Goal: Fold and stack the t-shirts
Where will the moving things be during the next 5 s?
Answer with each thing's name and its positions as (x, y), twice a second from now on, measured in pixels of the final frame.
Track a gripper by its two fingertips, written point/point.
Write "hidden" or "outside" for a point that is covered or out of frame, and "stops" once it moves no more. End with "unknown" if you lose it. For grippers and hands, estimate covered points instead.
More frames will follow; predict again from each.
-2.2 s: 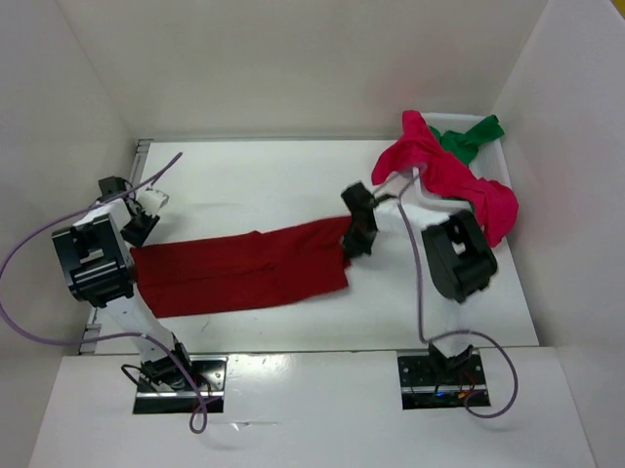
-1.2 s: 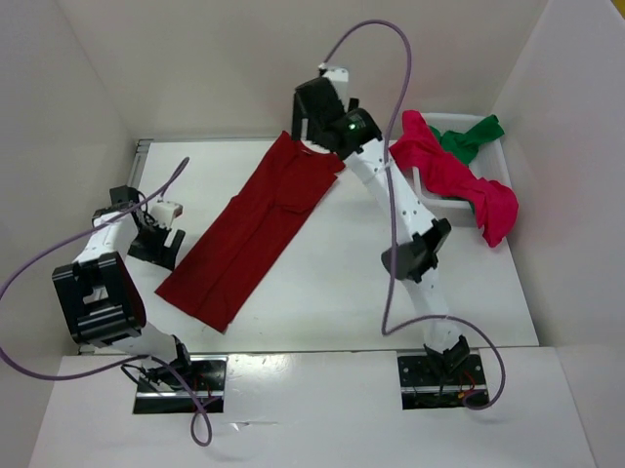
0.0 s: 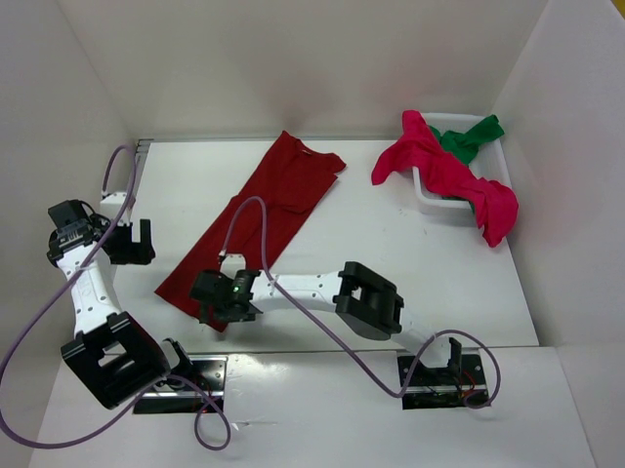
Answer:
dark red t-shirt: (254, 231) (261, 232) (278, 237) (289, 244) (289, 244) (289, 244) (289, 244) (289, 246) (289, 239) (291, 222) (292, 213)
robot's left gripper: (121, 251)/(153, 253) (121, 252)/(153, 255) (171, 220)/(194, 242) (252, 266)/(245, 300) (254, 308)/(231, 324) (264, 316)/(240, 326) (253, 322)/(253, 322) (252, 325)/(252, 325) (248, 323)/(248, 323) (267, 270)/(267, 270) (262, 238)/(262, 238)
robot's right gripper: (209, 319)/(239, 317) (228, 320)/(228, 320) (306, 328)/(306, 328) (329, 341)/(346, 345) (320, 330)/(337, 334) (315, 326)/(333, 330) (313, 327)/(331, 331) (321, 338)/(321, 338) (318, 325)/(318, 325) (325, 252)/(325, 252) (327, 228)/(327, 228)

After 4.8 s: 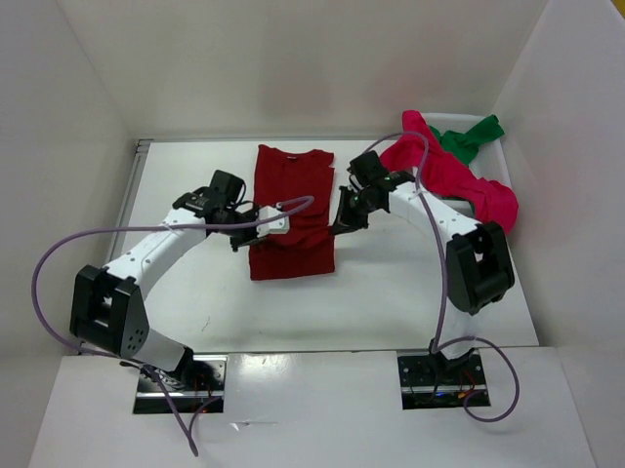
dark red t-shirt: (292, 214) (292, 213) (292, 212) (290, 212) (289, 212) (289, 212) (289, 212) (289, 212) (290, 215) (292, 219) (295, 228)
robot's left gripper: (261, 244)/(261, 244) (260, 231)/(260, 231) (260, 229)/(260, 229) (242, 207)/(252, 220) (230, 218)/(244, 229) (211, 215)/(227, 224) (218, 223)/(234, 233) (237, 252)/(254, 269) (242, 263)/(255, 272) (250, 270)/(250, 270) (245, 276)/(255, 287)
robot's right gripper: (331, 233)/(331, 233) (328, 232)/(328, 232) (326, 221)/(331, 224) (324, 217)/(324, 217) (290, 260)/(290, 260) (291, 232)/(291, 232) (303, 179)/(303, 179) (316, 264)/(336, 265) (312, 271)/(325, 273) (320, 278)/(320, 278) (330, 298)/(330, 298)

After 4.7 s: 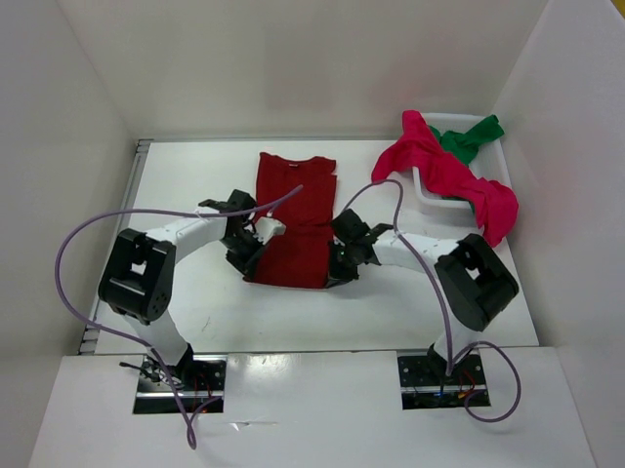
dark red t-shirt: (293, 221) (297, 232) (299, 238) (300, 241) (300, 241) (298, 242) (293, 250) (288, 262) (284, 247) (288, 230) (292, 217)
robot's left gripper: (251, 278)/(251, 278) (228, 263)/(238, 282) (249, 281)/(234, 303) (266, 289)/(246, 307) (271, 284)/(260, 294) (266, 287)/(266, 287) (258, 302)/(258, 302) (254, 303)/(254, 303) (244, 244)/(244, 244) (257, 212)/(257, 212) (264, 193)/(266, 195)
robot's right gripper: (326, 285)/(326, 285) (332, 301)/(332, 301) (334, 306)/(334, 306) (334, 309)/(334, 309) (331, 311)/(331, 311) (330, 312)/(330, 312) (333, 317)/(333, 317) (326, 315)/(326, 315) (326, 259)/(326, 259) (330, 226)/(330, 226) (331, 200)/(331, 200)

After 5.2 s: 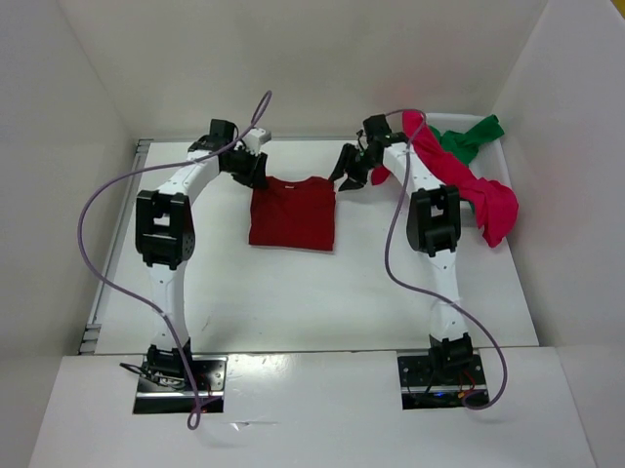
dark red t-shirt: (293, 214) (293, 214) (293, 214) (294, 220) (299, 251) (301, 266) (301, 266) (301, 261) (299, 249) (307, 243) (307, 243)
robot's left gripper: (259, 182)/(267, 187) (249, 171)/(265, 179) (258, 183)/(274, 192) (269, 191)/(269, 191) (270, 232)/(270, 232) (268, 239)/(273, 242) (270, 242)/(270, 242) (264, 219)/(264, 219) (261, 219)/(261, 219) (260, 198)/(264, 201) (283, 198)/(288, 203)
robot's right gripper: (328, 183)/(338, 189) (317, 182)/(328, 184) (320, 192)/(340, 195) (325, 202)/(328, 203) (333, 236)/(333, 236) (335, 245)/(339, 245) (339, 246)/(339, 246) (338, 227)/(338, 227) (337, 220)/(337, 220) (339, 216)/(350, 218) (337, 204)/(337, 204)

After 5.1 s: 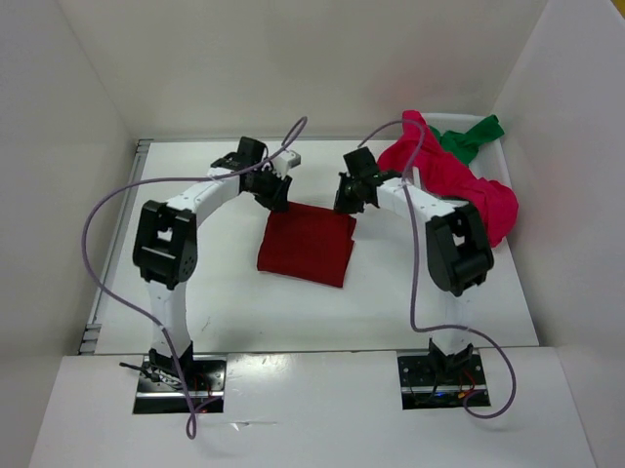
dark red t-shirt: (307, 243) (307, 243) (307, 243) (307, 242) (283, 228) (197, 178) (177, 165) stops
bright pink t-shirt: (447, 175) (447, 175) (447, 175) (447, 175) (447, 175) (447, 175) (447, 175) (447, 175) (447, 175) (444, 172) (404, 128)
robot's left gripper: (283, 205)/(287, 209) (271, 202)/(281, 208) (259, 232)/(277, 240) (280, 252)/(286, 254) (248, 228)/(248, 228) (170, 189)/(170, 189) (150, 177)/(150, 177) (121, 168)/(148, 174) (122, 124)/(153, 130) (163, 129)/(190, 138) (159, 115)/(188, 128)
robot's right gripper: (335, 211)/(335, 211) (338, 213)/(338, 213) (345, 191)/(350, 192) (358, 191)/(364, 193) (364, 190)/(370, 192) (362, 189)/(369, 190) (363, 198)/(372, 199) (401, 155)/(430, 164) (442, 170)/(467, 180) (459, 182)/(459, 182) (428, 92)/(428, 92)

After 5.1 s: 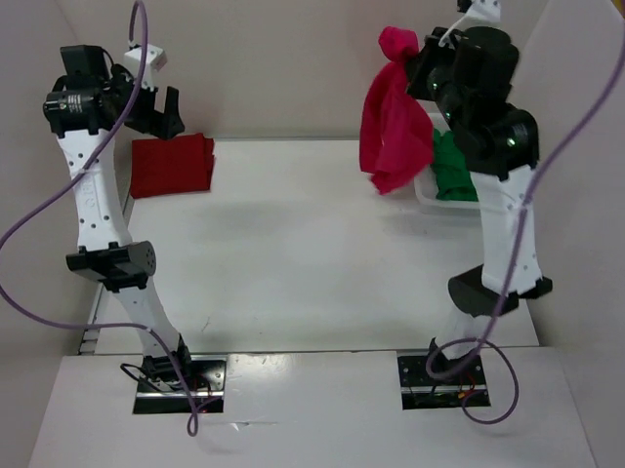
bright pink t-shirt: (395, 119) (291, 234) (280, 276) (280, 276) (283, 282) (285, 290) (285, 290) (278, 267) (268, 177) (298, 158) (298, 234)
robot's left gripper: (152, 113)/(183, 126) (117, 131)/(152, 141) (138, 182)/(169, 192) (205, 262)/(221, 288) (208, 280)/(212, 287) (202, 284)/(203, 285) (190, 276)/(201, 292) (191, 293)/(191, 293) (139, 116)/(139, 116) (183, 226)/(183, 226) (183, 282)/(183, 282)
robot's right gripper: (410, 63)/(410, 63) (347, 97)/(377, 100) (319, 243)/(350, 238) (324, 273)/(354, 276) (330, 282)/(330, 282) (339, 271)/(371, 281) (330, 223)/(355, 228) (346, 238)/(346, 238) (397, 39)/(397, 39) (369, 172)/(369, 172) (337, 285)/(365, 293)

